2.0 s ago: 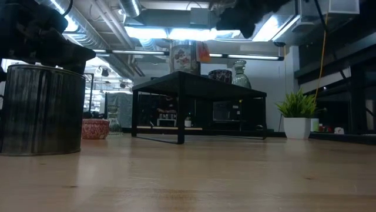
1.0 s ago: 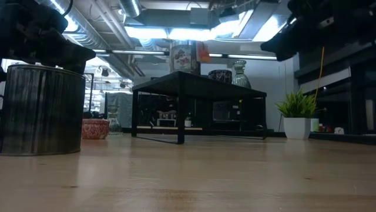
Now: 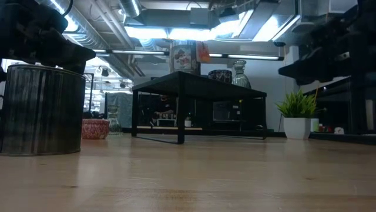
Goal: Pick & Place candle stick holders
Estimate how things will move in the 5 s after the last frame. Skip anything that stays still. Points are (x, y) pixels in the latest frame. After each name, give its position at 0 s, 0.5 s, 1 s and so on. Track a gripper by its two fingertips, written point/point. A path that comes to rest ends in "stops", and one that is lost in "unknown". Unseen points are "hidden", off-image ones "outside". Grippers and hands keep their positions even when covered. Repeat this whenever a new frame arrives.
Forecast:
robot's right gripper: (276, 73)/(276, 73) (281, 71)/(281, 71) (287, 73)/(287, 73) (291, 79)/(291, 79) (292, 73)/(292, 73) (293, 64)/(293, 64) (295, 57)/(295, 57) (296, 52)/(296, 52) stops

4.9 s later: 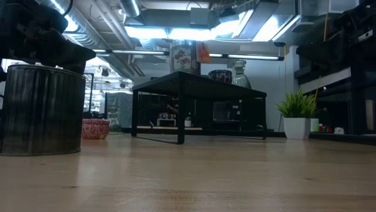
robot's left gripper: (93, 55)/(93, 55) (93, 55)/(93, 55) (94, 55)/(93, 55) (95, 32)/(94, 32) (91, 7)/(91, 6) outside outside outside (127, 14)/(127, 14) (128, 34)/(128, 34) (132, 35)/(133, 34)

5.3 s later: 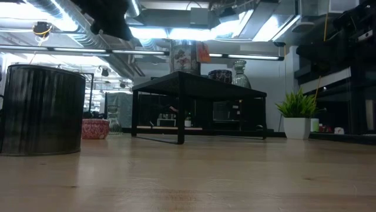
robot's left gripper: (130, 40)/(134, 39) (122, 58)/(131, 56) (117, 78)/(129, 76) (112, 96)/(124, 96) (107, 101)/(121, 104) (104, 106)/(118, 109) (107, 106)/(118, 109) (109, 107)/(117, 108) (109, 107)/(116, 108) (109, 107)/(115, 108) (109, 105)/(113, 106)

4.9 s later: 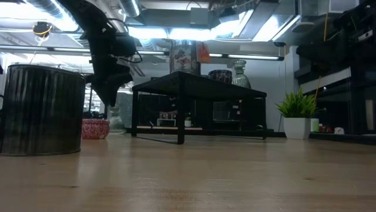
robot's left gripper: (108, 105)/(113, 106) (108, 105)/(111, 106) (107, 96)/(113, 97) (114, 89)/(124, 88) (112, 98)/(125, 98) (112, 108)/(124, 110) (114, 109)/(125, 111) (114, 109)/(123, 111) stops

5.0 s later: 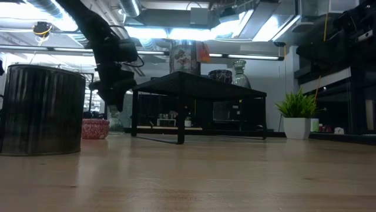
clear ribbed glass candlestick holder: (115, 120) (121, 104) (127, 88) (137, 79) (149, 74) (165, 70) (182, 67) (195, 65) (197, 67) (199, 68) (199, 69)
robot's left gripper: (115, 110)/(120, 111) (116, 100)/(122, 101) (128, 78)/(133, 78) (137, 67)/(142, 67) (150, 63)/(155, 63) (162, 58)/(166, 57) (178, 49)/(182, 46) (193, 55)/(197, 52) (200, 61)/(204, 58) stops

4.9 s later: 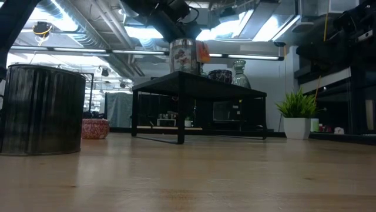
robot's left gripper: (199, 66)/(203, 63) (196, 67)/(200, 65) (197, 67)/(200, 65) (196, 68)/(200, 66) (196, 70)/(200, 68) (199, 64)/(204, 61) (189, 56)/(192, 55) (182, 61)/(184, 61) (173, 67)/(173, 67) (171, 80)/(171, 80) (181, 76)/(181, 76)

